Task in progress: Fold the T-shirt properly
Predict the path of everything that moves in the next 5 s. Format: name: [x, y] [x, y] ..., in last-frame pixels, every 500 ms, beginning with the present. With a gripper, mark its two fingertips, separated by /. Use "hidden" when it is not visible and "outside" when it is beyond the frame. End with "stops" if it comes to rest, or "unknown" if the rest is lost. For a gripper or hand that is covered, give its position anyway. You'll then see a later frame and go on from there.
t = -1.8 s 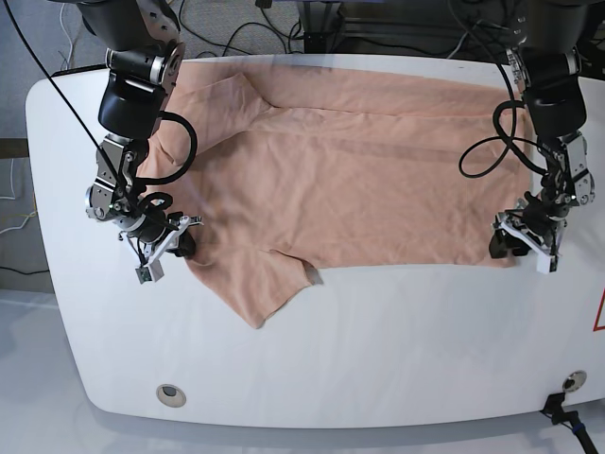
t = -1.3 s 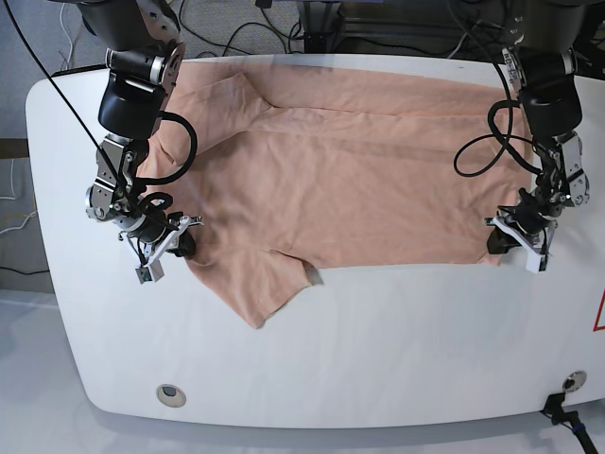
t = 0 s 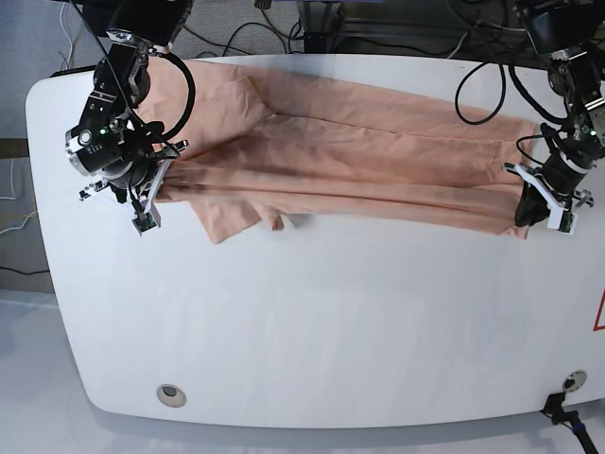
peach T-shirt: [321, 148] [314, 127] [318, 113] [317, 113] [317, 113] [317, 121] [314, 151] [316, 157] [318, 156] stops
robot's left gripper: [524, 228]/[523, 228] [526, 174]/[525, 174] [545, 165]/[522, 156] [555, 212]/[529, 201] [489, 174]/[464, 161] [466, 138]/[465, 138] [458, 165]/[458, 164] [461, 169]/[461, 169] [465, 177]/[465, 176] stops
robot's right gripper: [153, 195]/[151, 196] [160, 136]/[158, 137] [190, 114]/[161, 131] [209, 142]/[178, 159] [230, 117]/[202, 133] [219, 107]/[219, 107] [204, 156]/[204, 156] [211, 182]/[211, 183] [231, 238]/[216, 244] [219, 240]/[200, 242] [264, 230]/[246, 235]

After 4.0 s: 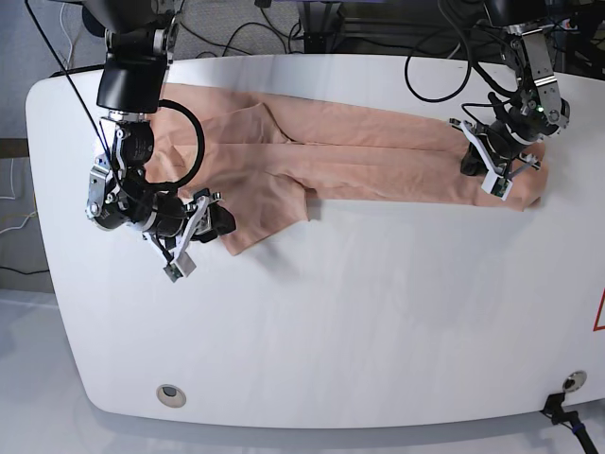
peach T-shirt: [318, 156] [319, 155] [321, 155] [322, 153] [325, 151] [327, 151] [327, 151] [326, 150] [326, 150] [329, 166] [330, 166]
robot's left gripper: [465, 177]/[465, 176] [467, 176]/[466, 176] [468, 179]/[467, 179] [468, 179]/[467, 179] [458, 177]/[458, 177] [459, 177]/[459, 177] [459, 178]/[459, 178] [460, 181]/[459, 181] [460, 181]/[459, 181] [463, 171]/[463, 171] [577, 207]/[549, 202]
robot's right gripper: [231, 238]/[216, 244] [219, 240]/[200, 242] [264, 230]/[246, 235] [260, 234]/[260, 234] [273, 166]/[272, 167] [246, 133]/[245, 133] [262, 130]/[243, 148] [234, 168]/[214, 180] [225, 159]/[215, 163] [230, 185]/[223, 188] [233, 184]/[225, 188]

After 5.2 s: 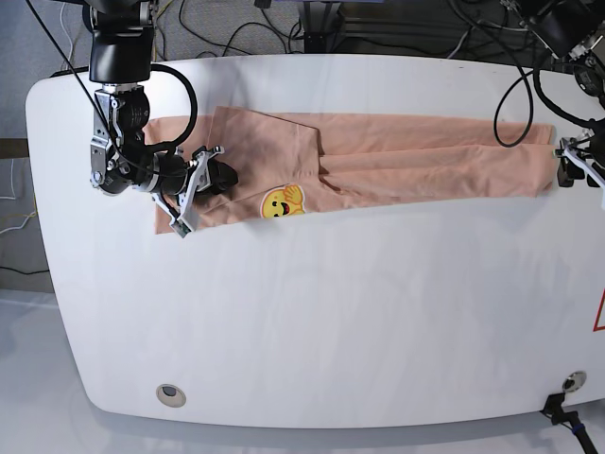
peach T-shirt: [330, 166] [330, 166] [331, 166] [330, 166] [329, 167] [322, 168] [302, 168] [294, 168] stops
robot's left gripper: [587, 191]/[562, 190] [582, 171]/[560, 172] [563, 171]/[541, 170] [556, 164]/[535, 164] [525, 170]/[521, 170] [497, 189]/[494, 188] [384, 188]/[380, 185] [348, 188]/[345, 186] [310, 208]/[290, 189] [385, 221]/[365, 199] [395, 188]/[377, 168]
robot's right gripper: [233, 184]/[225, 187] [233, 184]/[226, 187] [233, 184]/[226, 187] [233, 184]/[226, 187] [233, 184]/[226, 187] [234, 183]/[226, 187] [242, 183]/[234, 187] stops

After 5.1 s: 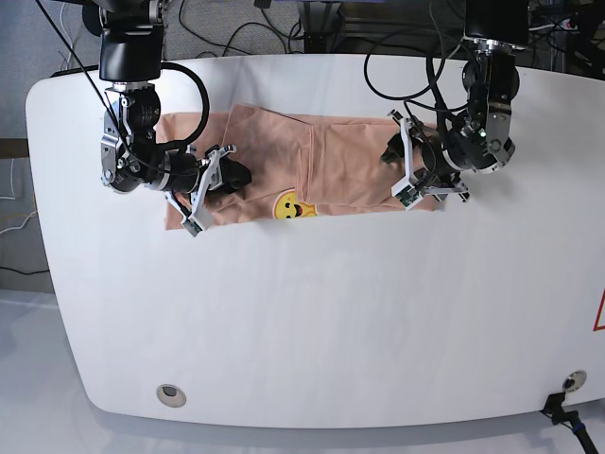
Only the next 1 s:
robot's right gripper: [246, 183]/[238, 186] [246, 183]/[238, 186] [215, 225]/[206, 231]

